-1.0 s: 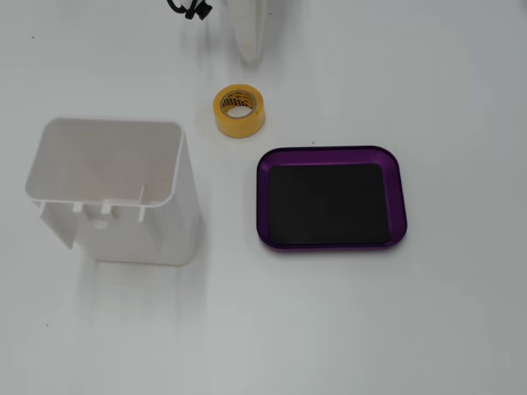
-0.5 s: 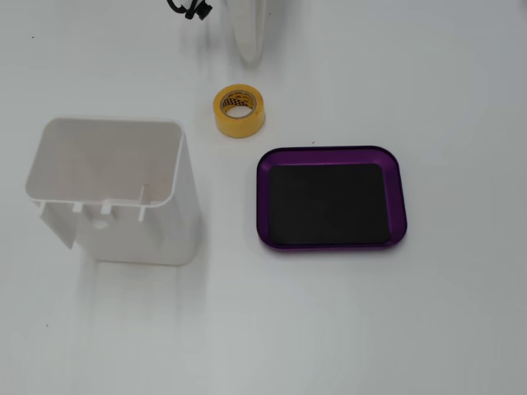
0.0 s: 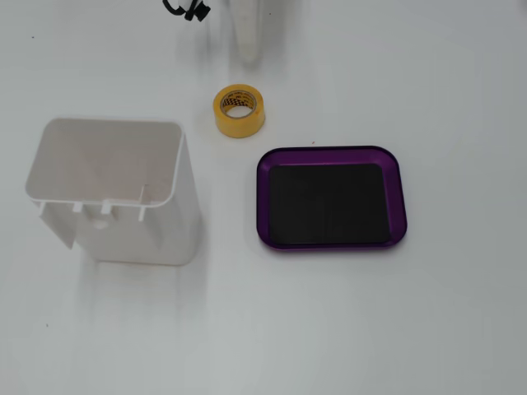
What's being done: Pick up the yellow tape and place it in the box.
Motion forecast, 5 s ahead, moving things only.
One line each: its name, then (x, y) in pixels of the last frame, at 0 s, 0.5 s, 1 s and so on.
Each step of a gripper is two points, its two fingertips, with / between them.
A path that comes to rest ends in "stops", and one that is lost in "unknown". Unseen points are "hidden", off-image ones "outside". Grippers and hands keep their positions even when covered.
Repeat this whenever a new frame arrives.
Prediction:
yellow tape roll: (239, 110) (239, 110) (240, 109) (243, 106) (241, 102) (234, 97) (234, 95) (236, 90) (235, 87) (231, 71) (312, 75)
white robot gripper: (249, 60)/(250, 63) (250, 58)/(249, 70) (257, 67)/(251, 82) (260, 93)/(254, 91) (258, 102)/(253, 92) (249, 84)/(247, 84) (251, 84)/(248, 84) (238, 81)/(238, 78) (231, 84)/(233, 75) (229, 69)/(231, 69) (309, 71)/(308, 70)

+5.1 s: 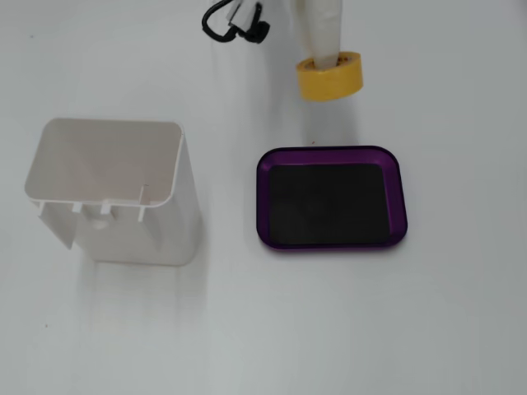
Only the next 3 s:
yellow tape roll: (329, 77) (353, 164) (358, 206) stops
white robot gripper: (326, 72)/(324, 70) (349, 164)/(347, 157) (340, 145)/(335, 136) (305, 18)/(304, 22) outside outside (270, 62)/(271, 65)

